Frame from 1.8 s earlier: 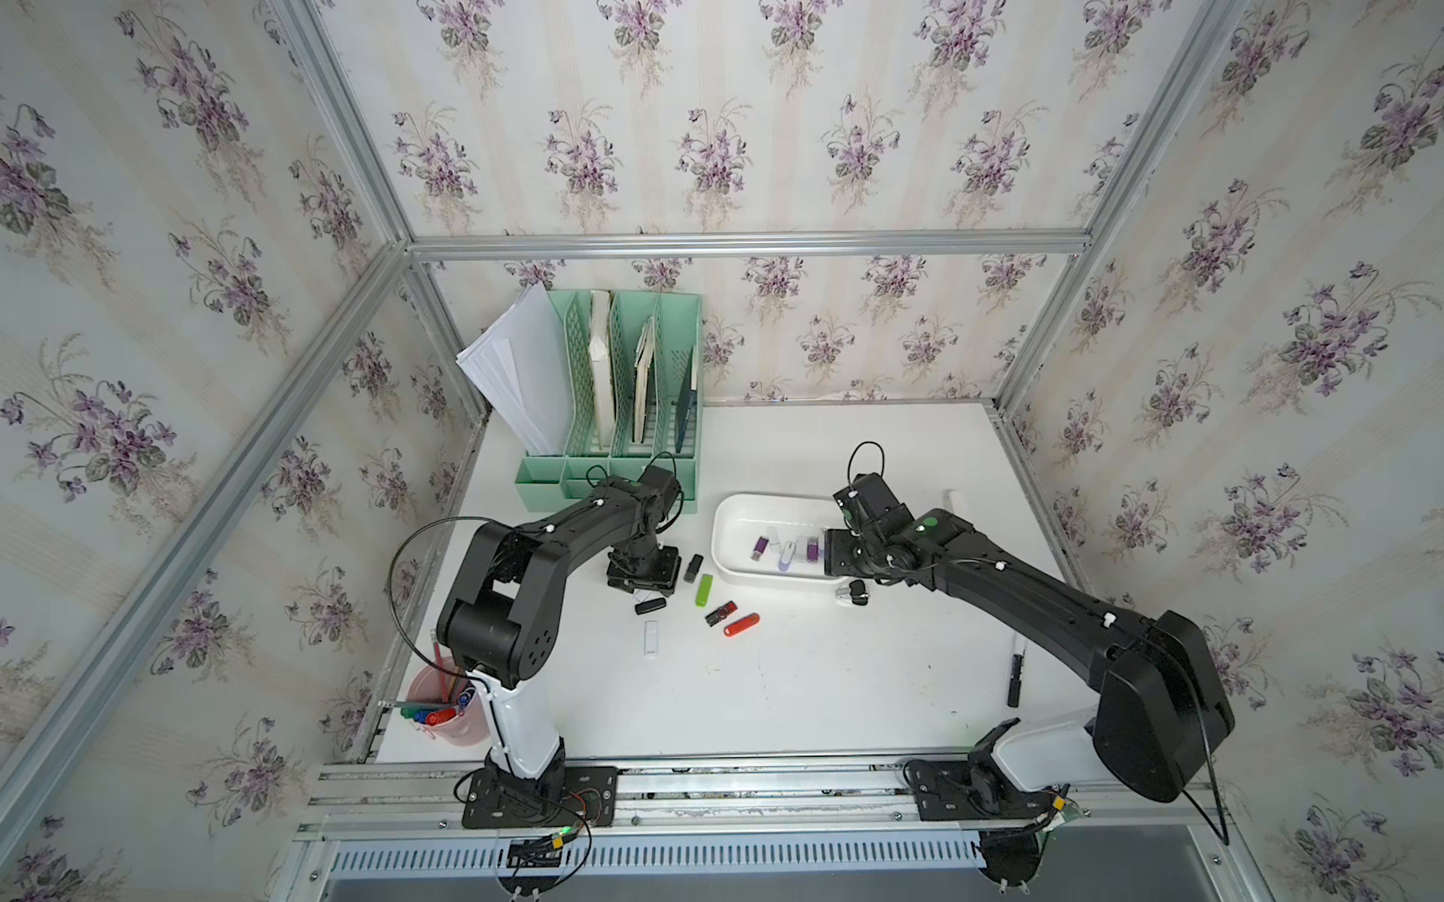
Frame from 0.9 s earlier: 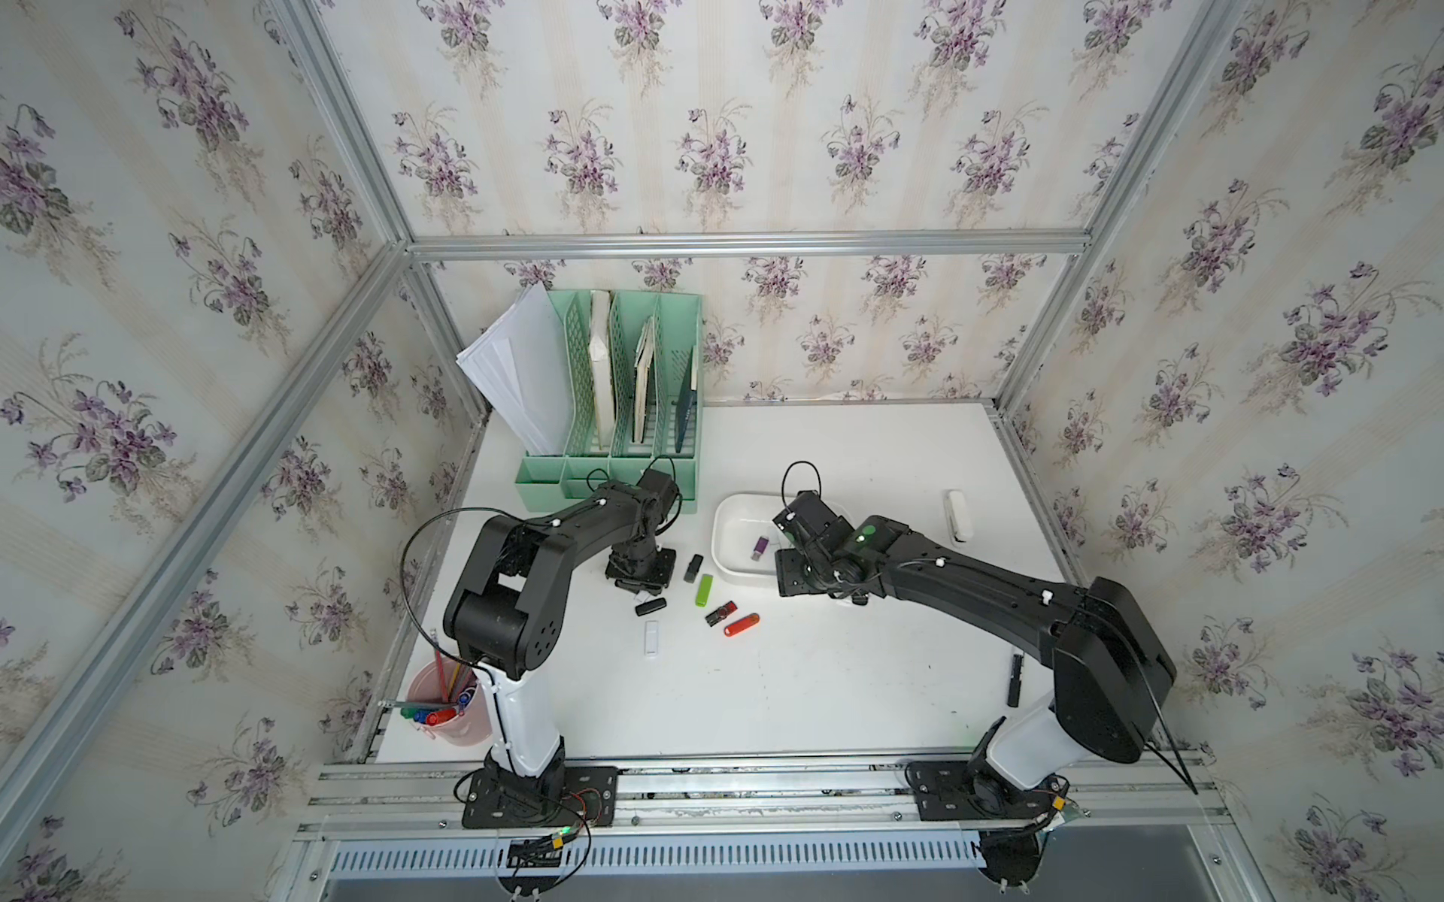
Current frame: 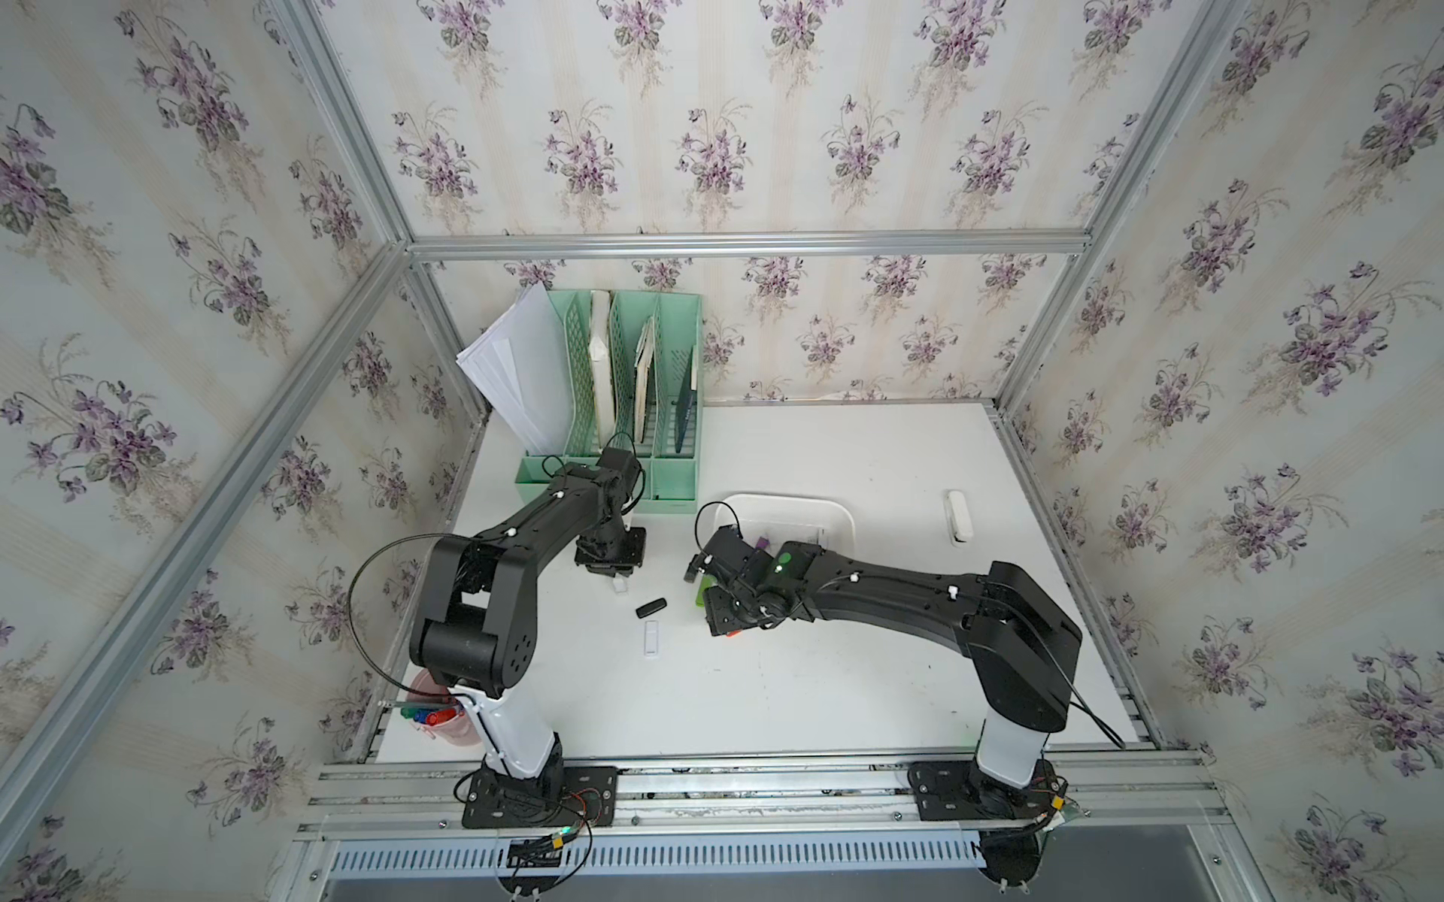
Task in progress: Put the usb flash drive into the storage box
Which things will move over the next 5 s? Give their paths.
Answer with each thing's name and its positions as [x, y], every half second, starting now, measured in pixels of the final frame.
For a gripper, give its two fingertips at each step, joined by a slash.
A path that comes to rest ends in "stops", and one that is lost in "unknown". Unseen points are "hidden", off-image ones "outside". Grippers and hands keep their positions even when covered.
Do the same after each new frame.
short white flash drive: [618, 582] [618, 611] hidden hidden hidden [618, 611] stops
robot's left gripper: [615, 574]/[628, 574] [585, 556]/[604, 553] [567, 572]/[599, 563] [565, 575]/[598, 565] [568, 584]/[600, 574] [577, 593]/[608, 584] [589, 608]/[621, 601] [607, 614]/[637, 608] stops
robot's right gripper: [711, 617]/[747, 608] [666, 630]/[702, 618] [638, 650]/[670, 637] [638, 644]/[668, 631] [649, 640]/[666, 633] [653, 638]/[663, 634] [682, 602]/[693, 599] [736, 543]/[747, 542] [744, 544]/[753, 543] stops

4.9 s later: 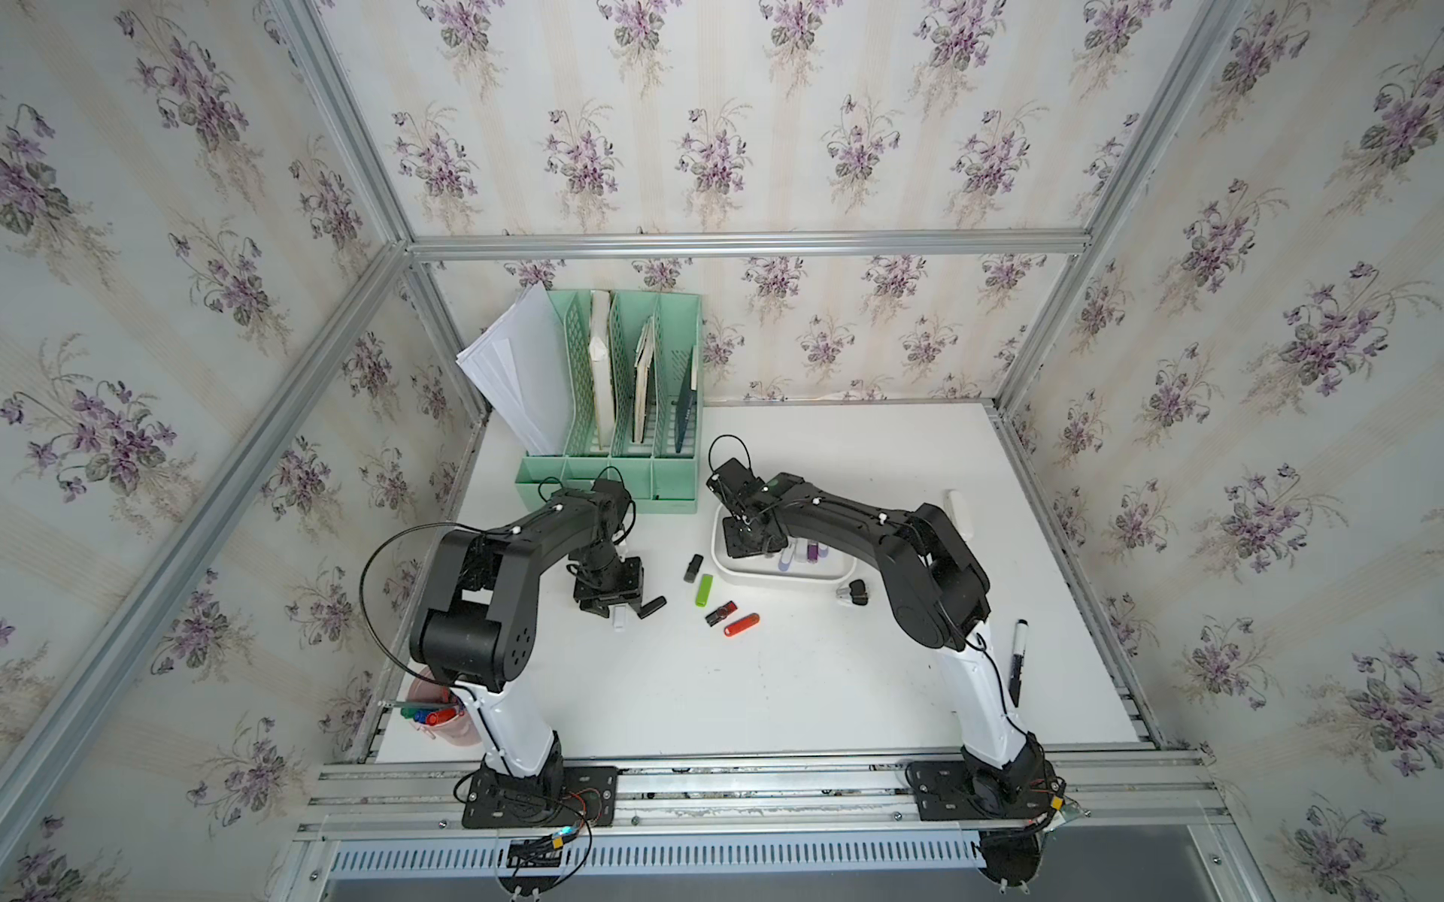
white storage box: [783, 539] [783, 539] [783, 539] [783, 539] [783, 539] [776, 538] [747, 534] stops
long white flash drive: hidden hidden hidden [749, 541] [749, 541] [743, 538] [718, 528] [718, 528] [718, 528] hidden hidden
short white flash drive: [618, 611] [618, 611] [618, 611] [618, 605] [618, 591] [629, 571] [643, 561] hidden hidden hidden hidden
robot's left gripper: [609, 615]/[639, 611] [608, 614]/[634, 610] [607, 613]/[629, 611] [611, 614]/[624, 613] [612, 595]/[625, 594] [621, 565]/[634, 564] [649, 548]/[662, 548] [699, 513]/[711, 513] [709, 524]/[721, 526] [700, 530]/[712, 532] [696, 531]/[712, 534]
robot's right gripper: [739, 546]/[758, 543] [740, 534]/[763, 530] [750, 531]/[773, 527] [808, 522]/[835, 522] [873, 537]/[910, 543] [854, 563]/[891, 567] [827, 574]/[864, 576] [840, 568]/[878, 572] stops

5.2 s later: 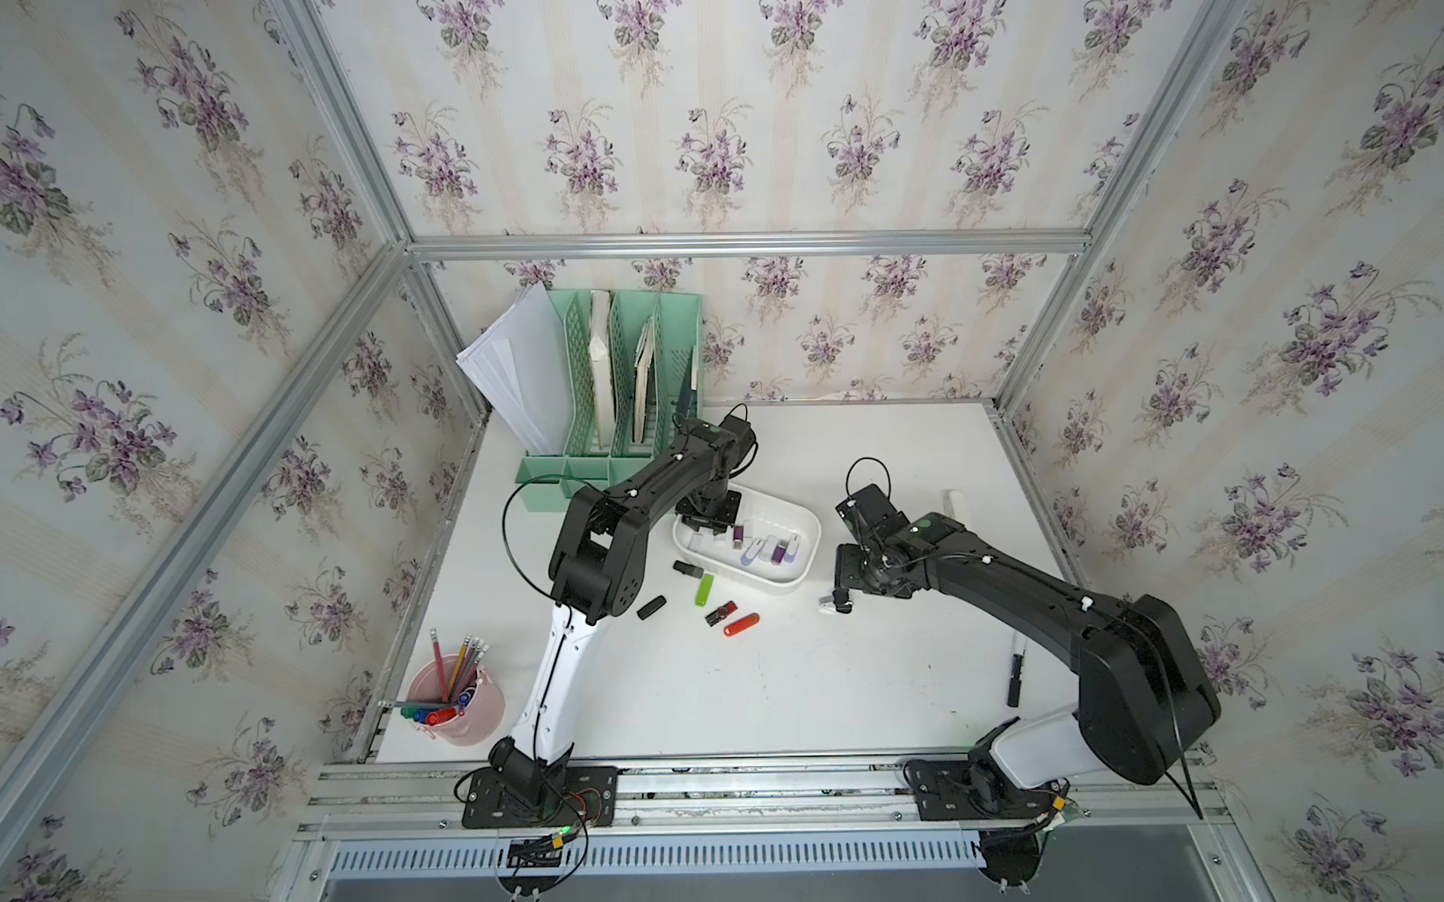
robot's left gripper: [699, 528]/[716, 532] [720, 537]/[737, 542] [729, 534]/[750, 540] [644, 567]/[683, 574] [639, 597]/[672, 603] [637, 602]/[662, 607] stops
robot's right gripper: [841, 576]/[880, 581] [842, 577]/[881, 582] [844, 576]/[883, 582] [833, 580]/[873, 585] [820, 590]/[860, 592] [795, 608]/[834, 608] [782, 592]/[820, 591] [784, 569]/[822, 569] [759, 614]/[797, 611] [743, 624]/[781, 620] [735, 613]/[773, 610]

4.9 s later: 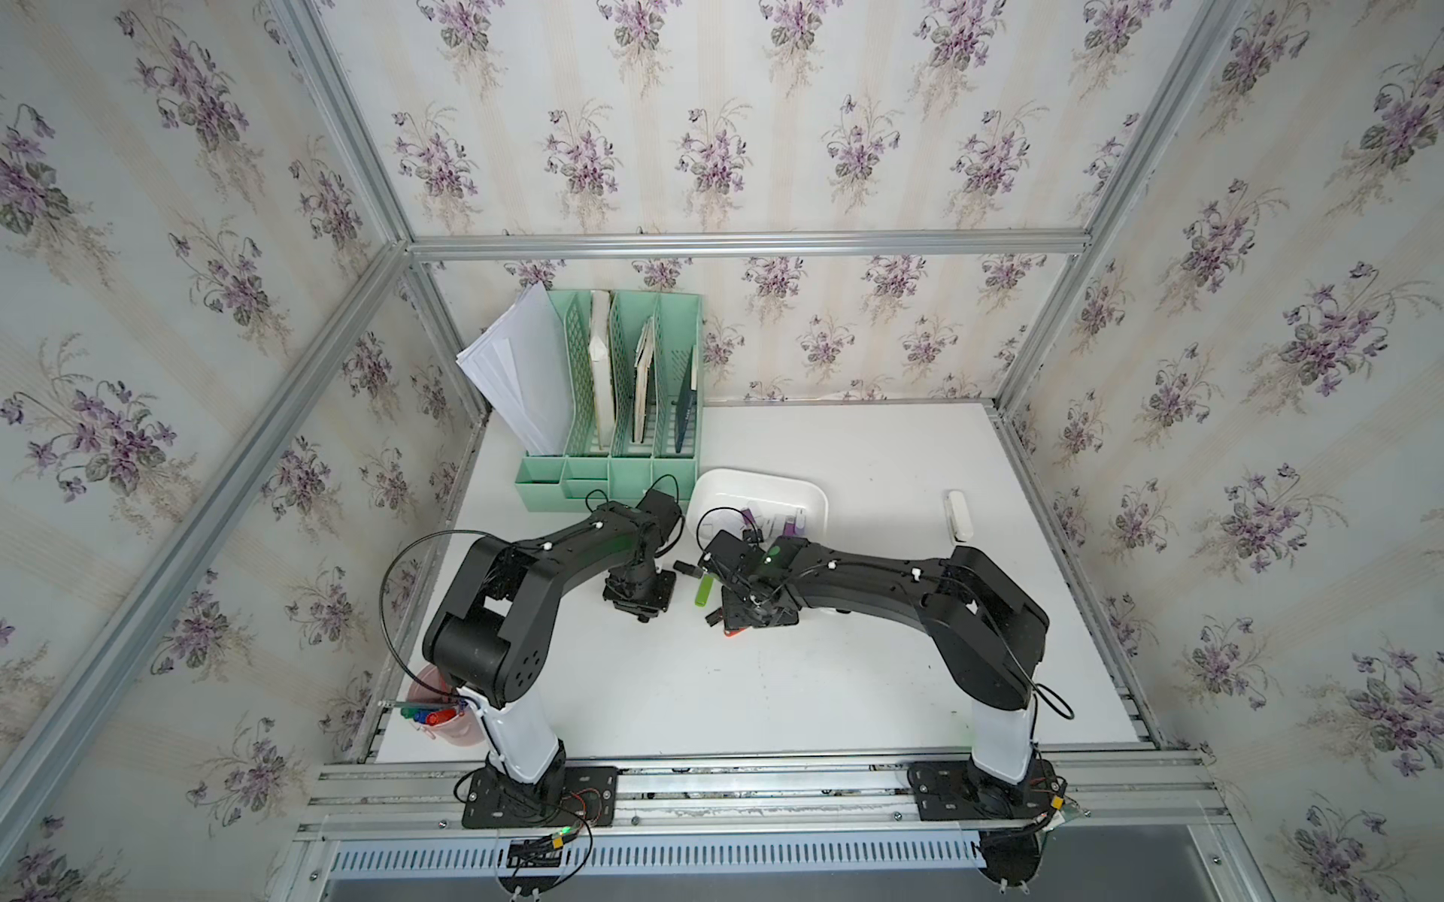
red flash drive: [740, 625] [740, 625] [745, 629] [749, 634] [751, 634] [754, 632] [758, 567] [761, 512] [735, 507] stops
robot's right gripper: [735, 615]/[773, 612] [736, 612]/[774, 607] [738, 621]/[776, 614] [747, 631]/[777, 625] [747, 633]/[759, 630] [749, 633]/[759, 632] [755, 557]/[765, 557] [756, 509]/[766, 508] [727, 504]/[735, 504] [723, 495]/[731, 494] [732, 503]/[744, 501]

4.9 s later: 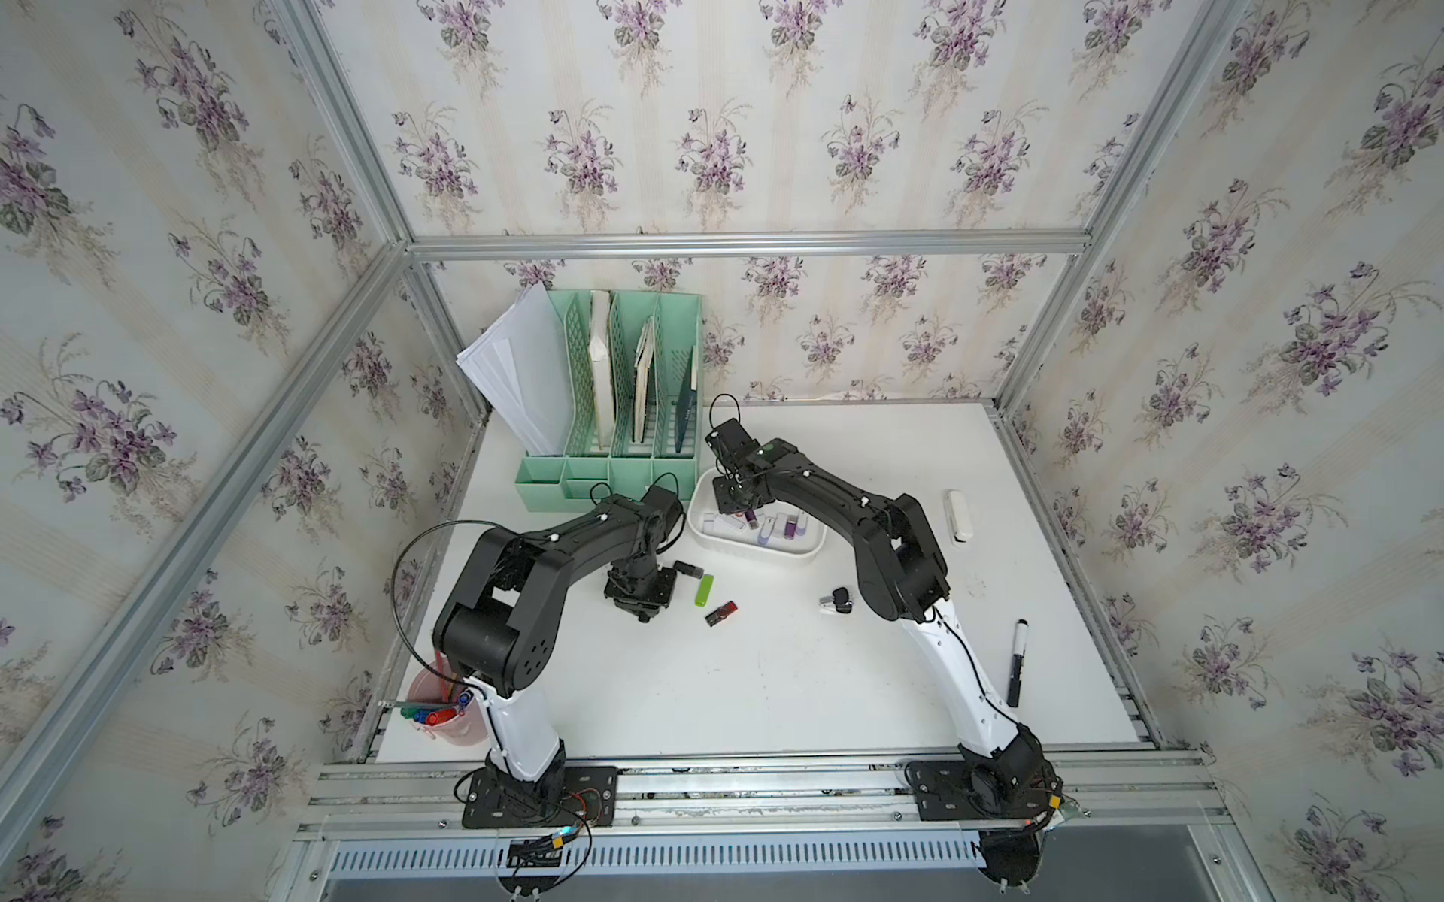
white storage box: [758, 514] [758, 514] [755, 529] [764, 552] stops
long white flash drive: [726, 514] [726, 514] [725, 521] [735, 538] [738, 541] [738, 541] [738, 541] hidden [738, 541] stops
black flash drive: [645, 609] [645, 609] [645, 609] [645, 609] [649, 596] [683, 561] [721, 539] [728, 562] stops
red flash drive: [736, 505] hidden [740, 523] [751, 539] stops
robot's left gripper: [640, 621]/[653, 623] [640, 621]/[653, 623] [640, 621]/[653, 623] [640, 621]/[653, 623] [643, 602]/[657, 605] [667, 552]/[681, 555] [725, 530]/[738, 534] [730, 547]/[742, 550] [714, 533]/[735, 540] [671, 573]/[672, 573] [699, 577]/[700, 577]
robot's right gripper: [732, 501]/[739, 499] [737, 503]/[754, 500] [767, 557]/[785, 553] [787, 597]/[805, 592] [798, 556]/[818, 554] [859, 550]/[882, 554] [882, 563]/[907, 569] [885, 565]/[910, 571] [878, 556]/[904, 562] [849, 504]/[874, 509] [839, 527]/[863, 529]

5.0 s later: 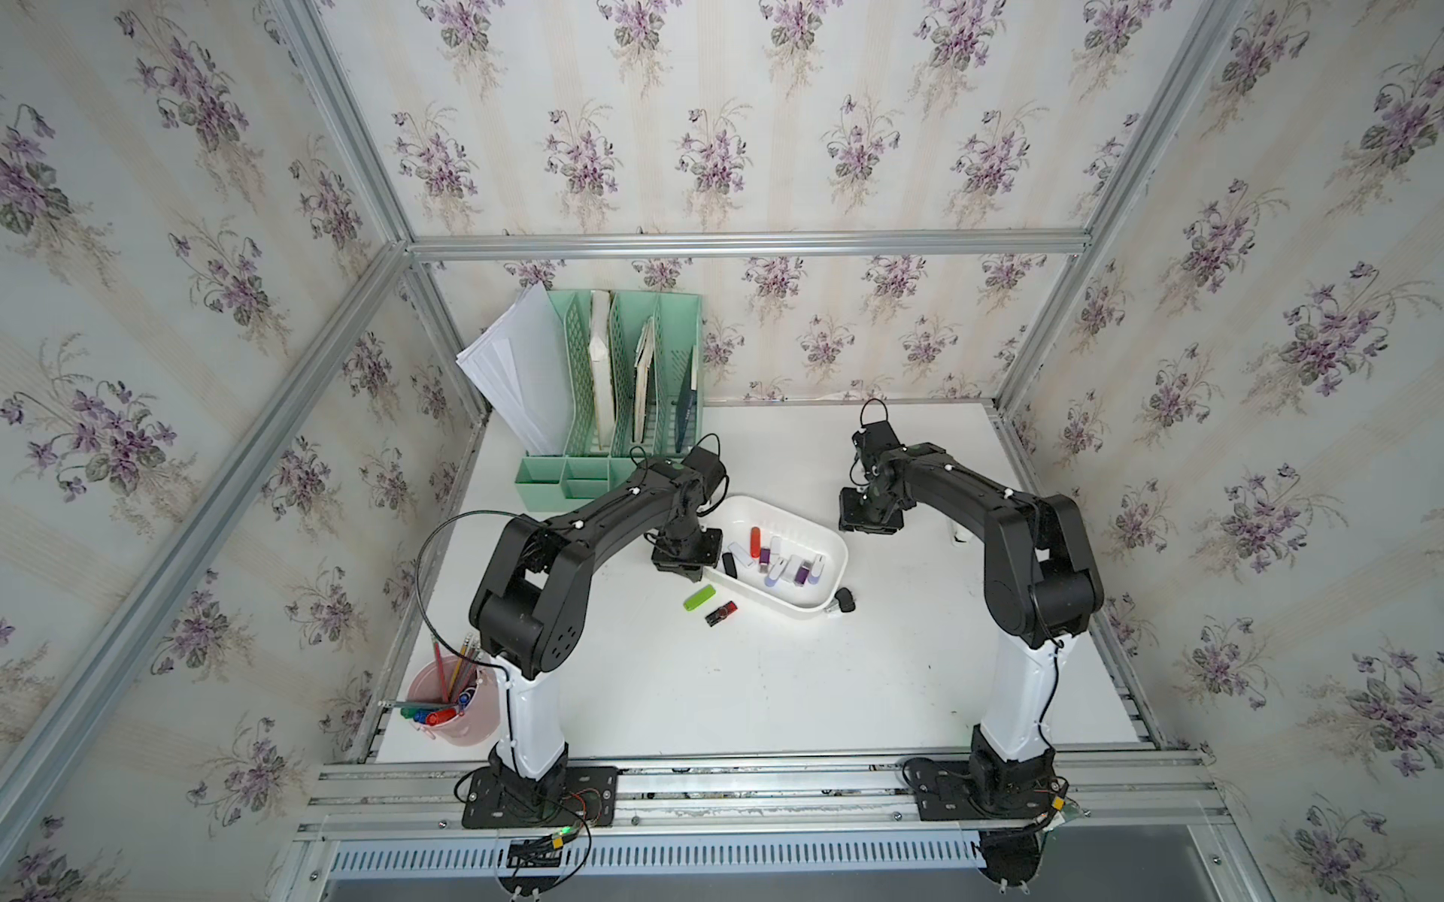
long white flash drive: [740, 541] [754, 535] [768, 528] [774, 525] [774, 525] [774, 525] [774, 525] [774, 525] [774, 525] [770, 522] [763, 521]
short white flash drive: [726, 548] [741, 536] [755, 524] [760, 519] [760, 519] [760, 519] [760, 519] [760, 519] [760, 519] [757, 515] hidden
black flash drive: [729, 564] [738, 551] [748, 537] [751, 532] [751, 532] [751, 532] [751, 532] [751, 532] [751, 532] [748, 527] hidden
green flash drive: [699, 598] [699, 598] [699, 598] [699, 598] [699, 598] [699, 598] [699, 598] [696, 596] [697, 570] [699, 546] [722, 543]
red flash drive: [756, 541] [770, 538] stops
robot's left gripper: [699, 577]/[700, 577] [722, 547]/[723, 547] [679, 568]/[705, 571] [673, 588]/[698, 596] [683, 588]/[705, 598] [684, 588]/[705, 599] [689, 594]/[706, 602] [689, 597]/[698, 601] [692, 570]/[701, 574] [700, 536]/[710, 540] [714, 537]/[725, 542]
robot's right gripper: [839, 527]/[863, 529] [834, 565]/[858, 567] [844, 557]/[870, 559] [847, 561]/[874, 564] [850, 564]/[877, 566] [850, 564]/[878, 567] [851, 566]/[878, 569] [851, 566]/[879, 569] [852, 569]/[879, 572] [830, 572]/[856, 574] [824, 567]/[851, 570]

